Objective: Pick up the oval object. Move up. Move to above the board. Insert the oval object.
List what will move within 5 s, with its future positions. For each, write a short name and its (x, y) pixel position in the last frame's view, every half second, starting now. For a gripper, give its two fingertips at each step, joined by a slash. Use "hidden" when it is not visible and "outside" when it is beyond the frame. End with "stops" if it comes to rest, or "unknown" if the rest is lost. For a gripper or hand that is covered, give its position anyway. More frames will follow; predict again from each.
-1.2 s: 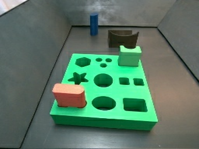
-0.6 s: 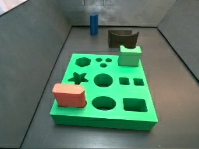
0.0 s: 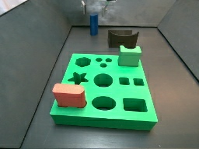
blue oval peg: (94, 24) (94, 24) (94, 24) (93, 24) (94, 22) (98, 14) (102, 6) hidden hidden hidden hidden
gripper: (103, 17)/(87, 15) (102, 21)/(86, 19) (98, 22)/(91, 21) (98, 22)/(91, 21) (99, 19)/(92, 18) (100, 9)/(93, 8) outside outside outside outside outside

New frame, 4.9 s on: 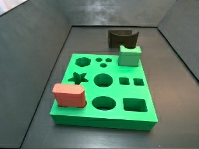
blue oval peg: hidden hidden hidden (89, 4) (89, 21) (89, 37) (89, 53) (89, 68) (101, 75) (107, 83) (107, 88)
gripper: outside outside outside outside (103, 9)/(80, 6) (99, 49)/(81, 42) (97, 69)/(85, 59) (97, 71)/(89, 59) (116, 71)/(109, 60) (113, 92)/(108, 79) (111, 92)/(109, 79)

